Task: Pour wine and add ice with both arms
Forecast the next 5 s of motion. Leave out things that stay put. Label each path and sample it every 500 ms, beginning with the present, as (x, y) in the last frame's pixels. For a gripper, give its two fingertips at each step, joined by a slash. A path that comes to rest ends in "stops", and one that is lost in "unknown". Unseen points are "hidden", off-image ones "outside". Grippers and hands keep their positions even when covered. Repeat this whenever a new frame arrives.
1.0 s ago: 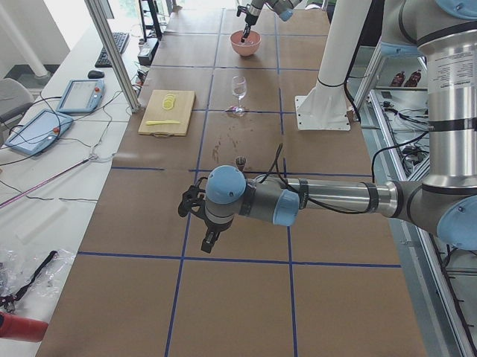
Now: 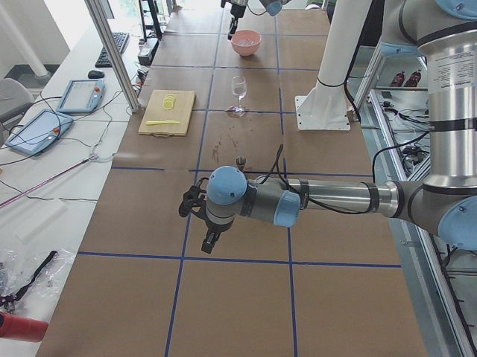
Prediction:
clear ice cube: (229, 39) (231, 52) (234, 63) (235, 74) (236, 81) (238, 86) (239, 91) stops
robot's left gripper: (209, 247)/(222, 222) (211, 253)/(223, 228) (210, 255)/(222, 230) (210, 255)/(222, 230) (210, 255)/(222, 230) (211, 255)/(222, 230) (211, 256)/(223, 231) (211, 256)/(223, 231) (212, 256)/(223, 231) (218, 261)/(228, 236) (218, 262)/(229, 236)
robot's right gripper: (230, 40)/(230, 39) (228, 49)/(228, 47) (233, 65)/(234, 63) (233, 76)/(233, 74) (236, 78)/(236, 76) (238, 80)/(239, 77) (240, 80)/(241, 72) (237, 65)/(238, 57) (230, 49)/(228, 40) (232, 32)/(229, 24) (240, 18)/(238, 11)

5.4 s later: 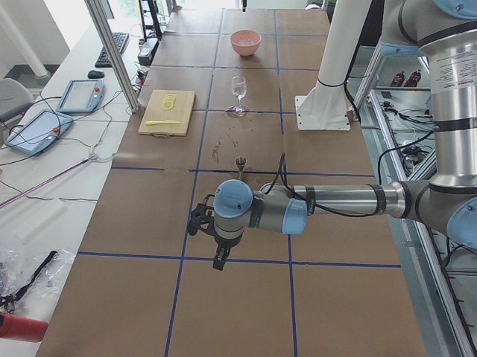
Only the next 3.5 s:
robot's left gripper: (223, 265)/(232, 239) (230, 269)/(238, 242) (231, 270)/(239, 243) (234, 271)/(241, 244) (235, 271)/(240, 243) (230, 267)/(235, 240) (227, 265)/(233, 238) (226, 264)/(232, 237)

